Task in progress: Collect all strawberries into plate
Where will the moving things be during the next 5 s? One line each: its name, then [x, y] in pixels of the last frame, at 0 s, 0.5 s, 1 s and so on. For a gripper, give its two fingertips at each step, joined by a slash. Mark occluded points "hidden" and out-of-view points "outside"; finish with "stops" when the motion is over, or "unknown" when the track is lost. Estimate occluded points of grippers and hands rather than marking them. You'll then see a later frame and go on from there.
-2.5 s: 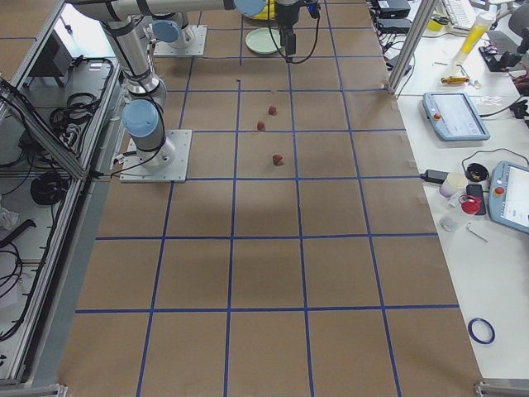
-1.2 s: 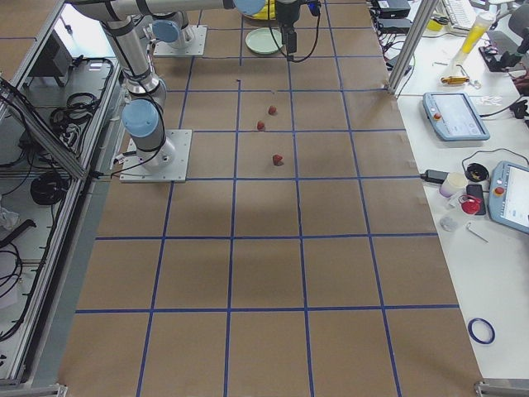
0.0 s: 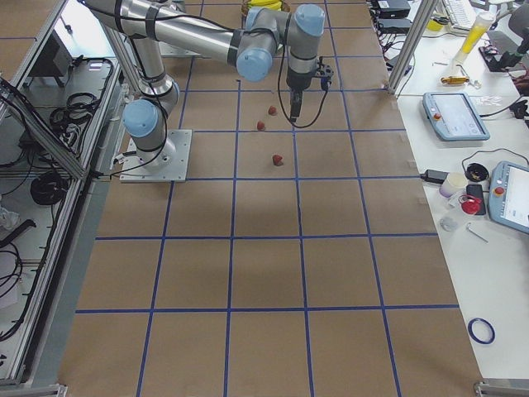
red strawberry: [278, 160] [278, 160] [278, 160] [281, 155] [288, 147] [295, 137] [278, 91] [266, 84] [258, 82] hidden hidden
robot's right gripper: [293, 103]/[293, 121] [285, 134]/[285, 151] [279, 145]/[278, 163] [275, 150]/[273, 166] [275, 157]/[274, 163] [293, 136]/[292, 141] [276, 89]/[275, 94] [254, 81]/[253, 85] [256, 75]/[255, 84] [269, 86]/[268, 100] [262, 115]/[264, 129]

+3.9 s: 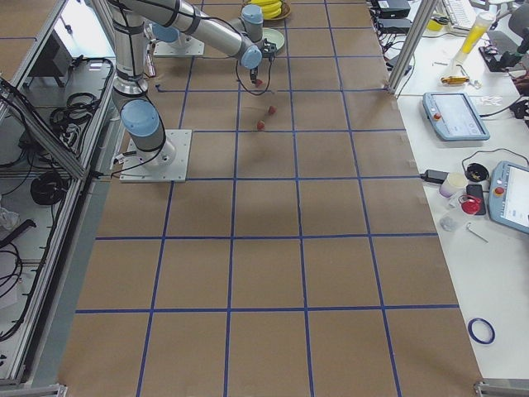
red strawberry: [260, 126] [260, 126] [260, 126] [260, 126] [261, 124] [264, 108] [267, 92] [267, 79] [265, 73] [265, 76] hidden
robot's right gripper: [254, 77]/[254, 83] [267, 78]/[265, 92] [265, 110]/[267, 124] [257, 121]/[258, 134] [258, 120]/[259, 133] [260, 123]/[260, 129] [267, 98]/[267, 103] [266, 71]/[265, 76] [264, 70]/[263, 76] [272, 69]/[271, 82] [274, 97]/[275, 111]

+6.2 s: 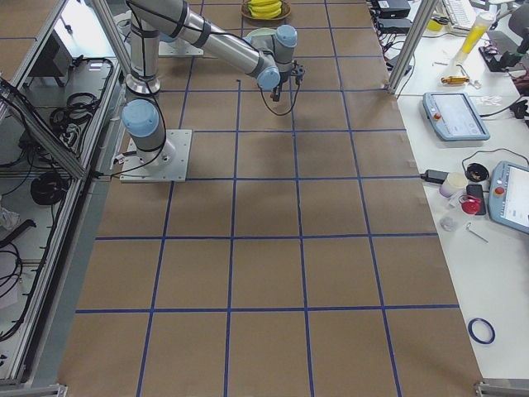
red strawberry: [274, 97] [273, 83] [272, 79] stops
robot's left gripper: outside outside outside outside outside outside outside outside/[272, 1] [268, 21]/[267, 33] [266, 56]/[266, 67] [263, 72]/[266, 83]
robot's right gripper: [275, 96]/[274, 102] [274, 81]/[273, 86] [274, 72]/[272, 81] [278, 71]/[276, 87] [277, 65]/[276, 81] [285, 57]/[283, 73] [292, 51]/[290, 68] stops

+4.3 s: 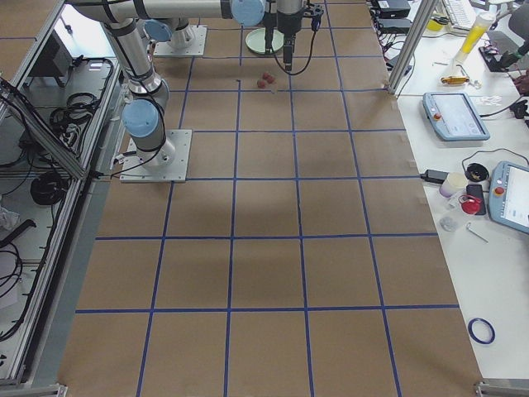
red strawberry: [261, 84] [261, 84] [261, 84] [261, 84] [262, 79] [265, 67] [268, 54] [269, 49] [271, 44] hidden hidden
robot's left gripper: [267, 43]/[267, 55] [265, 67]/[266, 78] [259, 77]/[264, 88] [254, 82]/[258, 91] [259, 82]/[260, 86] [263, 64]/[264, 69] [264, 45]/[265, 49] [263, 41]/[264, 49] [274, 45]/[275, 57] [271, 69]/[268, 79] [271, 78]/[268, 86]

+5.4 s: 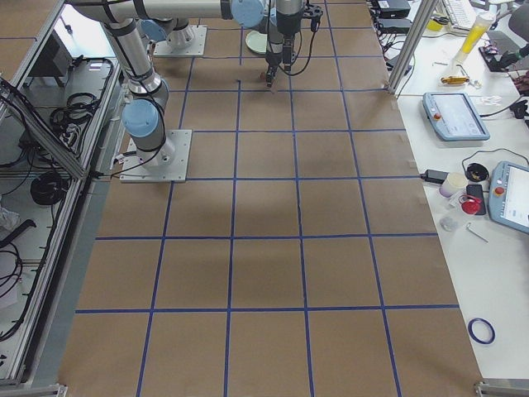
red strawberry: [264, 75] [264, 75] [264, 75] [264, 75] [264, 75] [264, 75] [264, 75] [265, 66] [267, 51] [267, 44] [265, 45]
red strawberry: [271, 79] [274, 76] [277, 70] [270, 54] [261, 44] hidden hidden hidden hidden [262, 41] [262, 41]
robot's left gripper: [272, 79]/[269, 87] [272, 80]/[270, 86] [278, 70]/[277, 75] [270, 44]/[269, 48] [259, 40]/[258, 48] [265, 53]/[268, 64] [262, 71]/[265, 81] [265, 73]/[265, 78] [269, 53]/[269, 57] [266, 40]/[265, 45] [275, 19]/[275, 31]

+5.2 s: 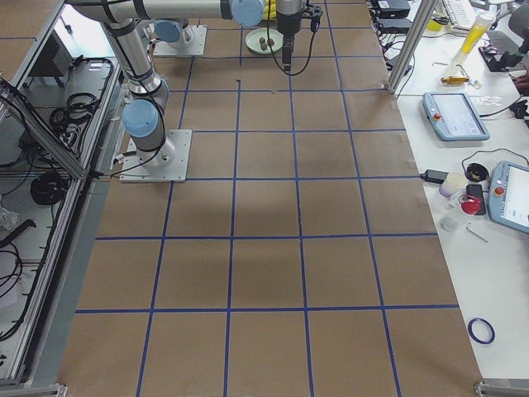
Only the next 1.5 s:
robot's left gripper: outside/[279, 11] outside outside outside

